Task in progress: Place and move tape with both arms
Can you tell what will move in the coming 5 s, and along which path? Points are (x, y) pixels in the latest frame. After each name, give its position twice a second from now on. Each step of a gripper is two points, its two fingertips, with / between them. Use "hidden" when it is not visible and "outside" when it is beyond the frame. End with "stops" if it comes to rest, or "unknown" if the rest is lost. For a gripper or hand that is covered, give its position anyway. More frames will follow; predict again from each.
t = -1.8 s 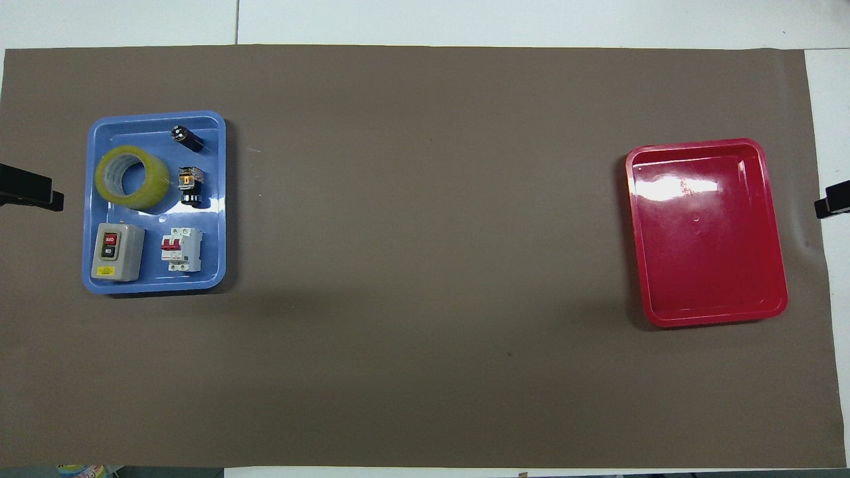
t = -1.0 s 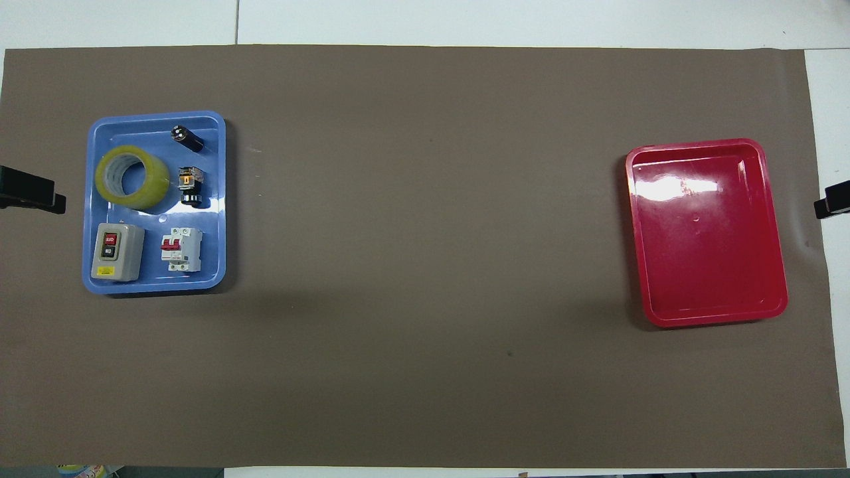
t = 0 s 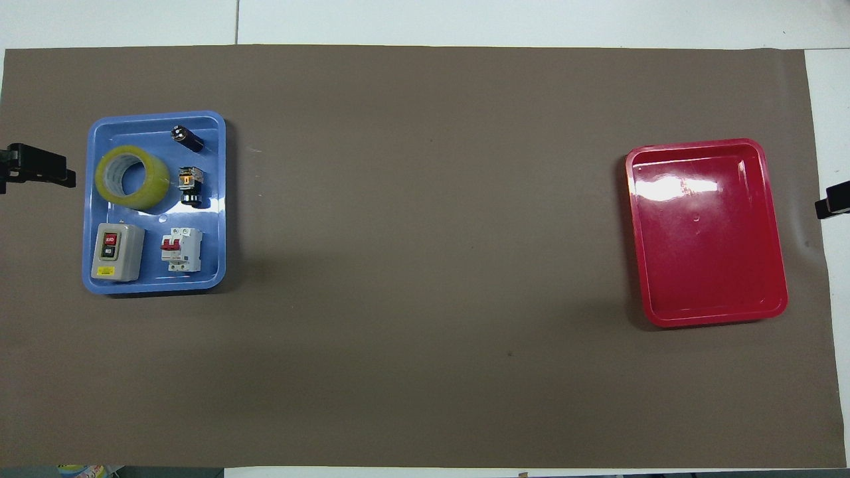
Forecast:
yellow tape roll: (131, 177) (131, 177) (131, 177) (131, 177) (130, 176) (127, 173) (156, 154) (316, 181) (422, 225) (444, 230) (445, 231)
robot's left gripper: (66, 178)/outside (98, 163)/(47, 176) (118, 175)/(78, 202) (128, 178)/(91, 204) (134, 188)/(107, 207) (112, 185)/(103, 191) (129, 156)/(117, 160) (308, 186)/(297, 188) (404, 227)/(394, 230) (428, 232)/(416, 235) (434, 215)/(393, 227)

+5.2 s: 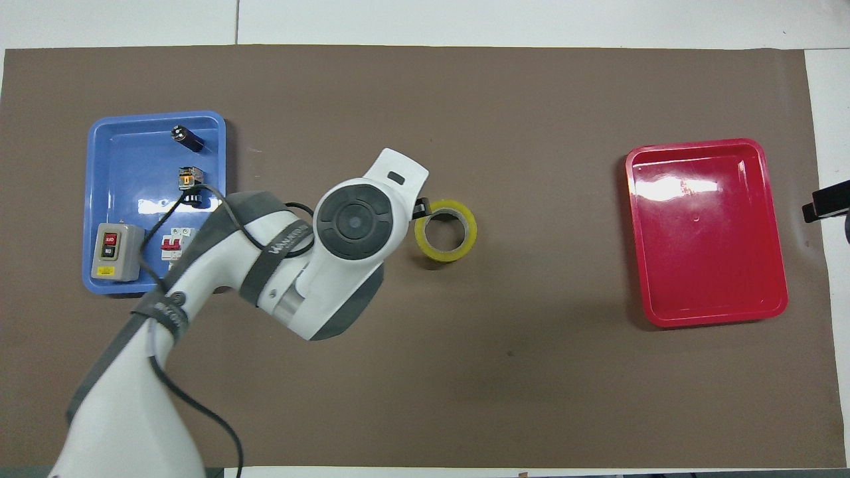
yellow tape roll: (445, 231) (445, 231) (445, 231) (445, 231) (445, 231) (445, 231) (447, 231) (473, 221) (617, 200) (705, 220) (705, 234)
robot's left gripper: (409, 209)/(359, 223) (260, 193)/(201, 205) (108, 186)/(43, 200) (78, 198)/(9, 208) (82, 200)/(13, 210) (66, 203)/outside (67, 203)/outside (68, 203)/outside (66, 202)/outside stops
robot's right gripper: outside/(811, 213) (732, 184)/(661, 185) (549, 177)/(490, 172) (533, 191)/(481, 186) (507, 218)/(458, 217) (498, 225)/(452, 225) (487, 228)/(461, 229) (490, 226)/(480, 226) (656, 187)/(644, 188) (746, 213)/(735, 215) (735, 230)/(724, 232)

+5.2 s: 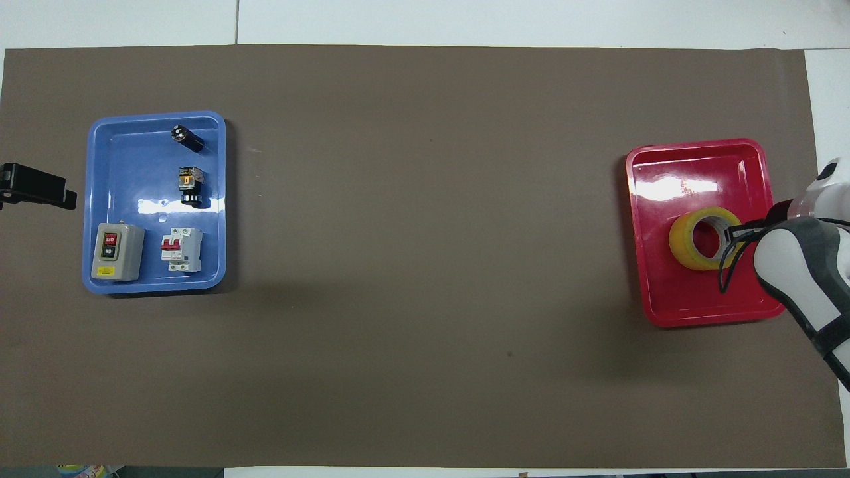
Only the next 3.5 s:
robot's right gripper: (737, 232)/(726, 234) (783, 213)/(736, 222) outside/(841, 206) outside outside/(832, 228) outside/(821, 221) outside/(812, 216) outside/(815, 215)

